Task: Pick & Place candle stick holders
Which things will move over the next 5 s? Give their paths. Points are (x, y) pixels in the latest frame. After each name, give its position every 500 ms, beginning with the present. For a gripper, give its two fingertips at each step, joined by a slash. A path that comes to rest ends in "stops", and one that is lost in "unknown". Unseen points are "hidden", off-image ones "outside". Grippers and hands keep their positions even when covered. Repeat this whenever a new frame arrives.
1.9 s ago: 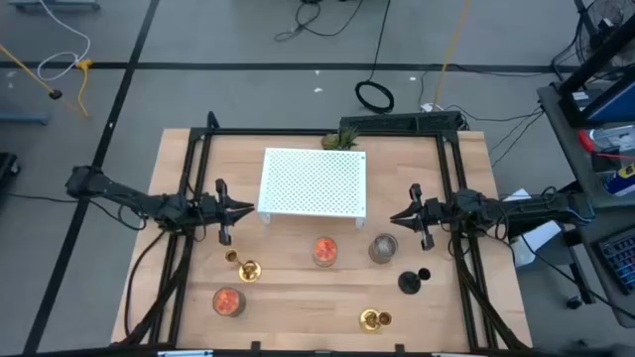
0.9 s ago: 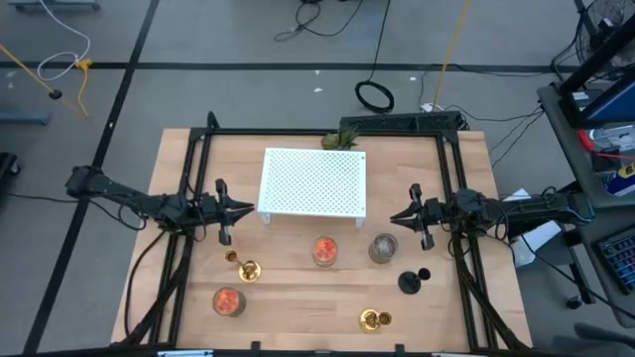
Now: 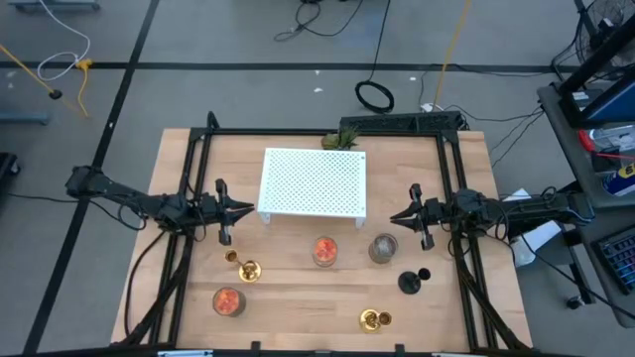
robot's left gripper: (254, 207)/(254, 210) (254, 207)/(254, 210) (254, 207)/(254, 210) (254, 207)/(254, 210) (254, 207)/(254, 210) (254, 207)/(254, 210) (254, 207)/(254, 210) (254, 207)/(254, 210) (254, 207)/(254, 210) (255, 221)/(255, 224) (248, 223)/(246, 232)
robot's right gripper: (391, 221)/(391, 219) (391, 221)/(391, 219) (391, 221)/(391, 219) (391, 221)/(391, 219) (391, 221)/(391, 219) (391, 221)/(391, 219) (391, 221)/(391, 219) (391, 221)/(391, 219) (392, 220)/(391, 218) (400, 212)/(400, 210) (400, 211)/(400, 209)

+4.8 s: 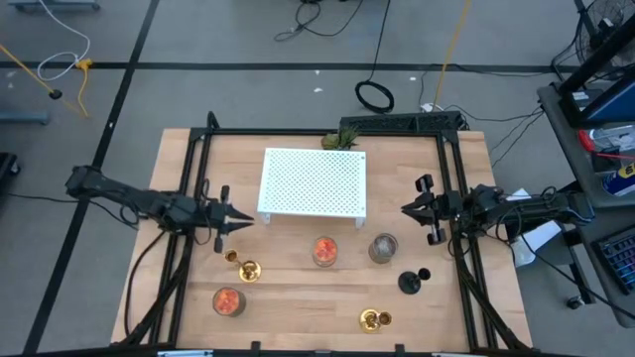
gold candlestick holder: (244, 266) (244, 266) (244, 266) (243, 266) (246, 262) (249, 259) (253, 250) (260, 216) (270, 178) (281, 140) (279, 141)
robot's left gripper: (254, 220)/(253, 225) (242, 236)/(238, 246) (241, 251)/(235, 261) (245, 257)/(239, 267) (249, 261)/(242, 271) (248, 263)/(247, 265) (254, 248)/(253, 249) (269, 200)/(269, 201) (288, 138)/(288, 139) (288, 124)/(288, 124) (287, 126)/(287, 127)
robot's right gripper: (402, 210)/(401, 208) (399, 211)/(399, 209) (399, 212)/(399, 210) (398, 213)/(397, 211) (395, 214)/(395, 212) (395, 214)/(395, 212) (394, 203)/(394, 201) stops

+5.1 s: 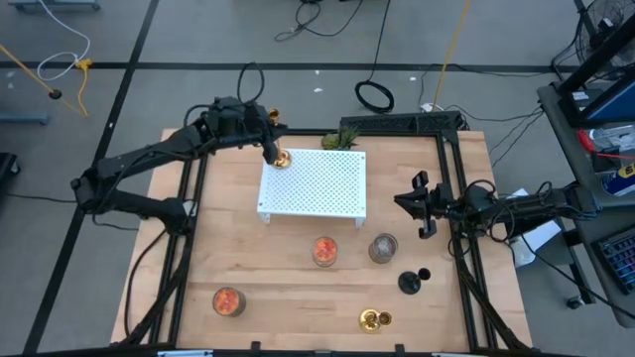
robot's left gripper: (286, 127)/(287, 129) (280, 125)/(283, 131) (273, 132)/(277, 141) (257, 137)/(261, 147) (255, 153)/(258, 163) (256, 157)/(258, 168) (258, 162)/(259, 173) (258, 166)/(260, 177) (261, 163)/(262, 173) stops
robot's right gripper: (395, 200)/(394, 198) (395, 199)/(395, 198) (395, 209)/(394, 201) (397, 245)/(389, 233) (397, 280)/(386, 270) (399, 307)/(387, 299) (397, 297)/(386, 287) (425, 298)/(413, 289) (425, 296)/(414, 288) (425, 296)/(414, 289) (421, 292)/(410, 284)

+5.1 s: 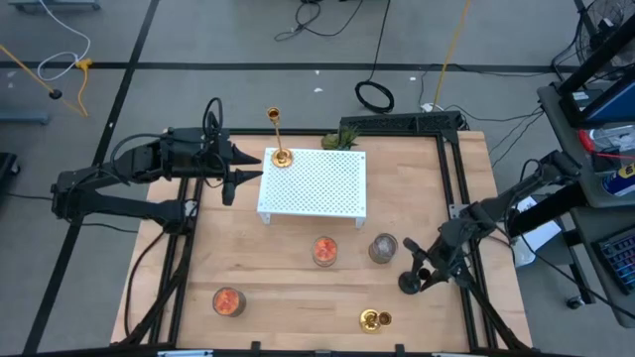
black candlestick holder: (413, 281) (415, 273) (413, 284) (389, 246) (354, 207) (324, 164) (318, 152) stops
robot's right gripper: (421, 291)/(410, 283) (417, 290)/(412, 286) (415, 289)/(410, 284) (396, 244)/(394, 237) (359, 206)/(359, 200) (318, 141)/(320, 137) (307, 126)/(310, 122) (307, 127)/(309, 123) (307, 130)/(310, 125) (306, 132)/(312, 124) (304, 134)/(313, 121)

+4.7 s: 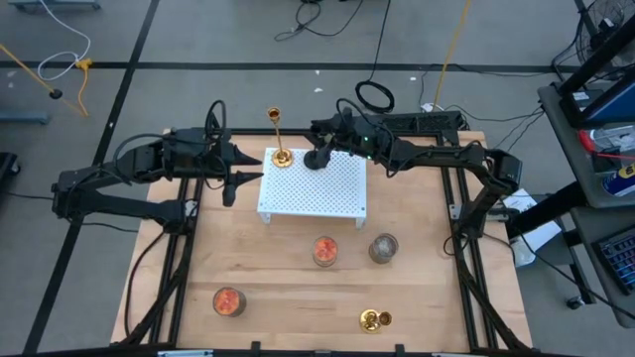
robot's right gripper: (305, 133)/(312, 122) (306, 132)/(315, 117) (328, 144)/(334, 127) (384, 244)/(371, 227) (401, 275)/(386, 260) (398, 294)/(384, 279) (383, 315)/(368, 300) (382, 323)/(367, 309) (385, 335)/(373, 325) (377, 329)/(373, 325) (369, 322)/(369, 321)

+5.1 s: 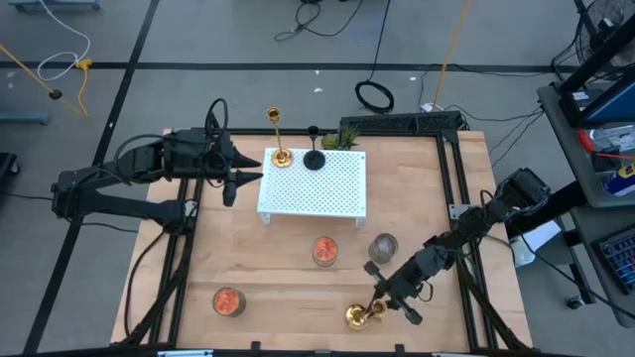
gold candlestick holder: (365, 313) (329, 279) (340, 180) (347, 146) stops
robot's left gripper: (261, 165)/(262, 175) (261, 165)/(262, 175) (258, 169)/(260, 179) (260, 176)/(260, 187) (260, 181)/(260, 192) (260, 183)/(260, 193) (259, 196)/(257, 207) (245, 215)/(243, 225) (231, 255)/(228, 266) (230, 281)/(227, 292) (230, 282)/(229, 293)
robot's right gripper: (365, 316)/(365, 315) (328, 272)/(327, 271) (336, 166)/(336, 165) (340, 129)/(341, 128) (337, 128)/(338, 127) (336, 132)/(340, 127) (338, 138)/(347, 126) (339, 153)/(347, 140) (352, 171)/(360, 158) (348, 200)/(354, 186) (343, 213)/(349, 197)

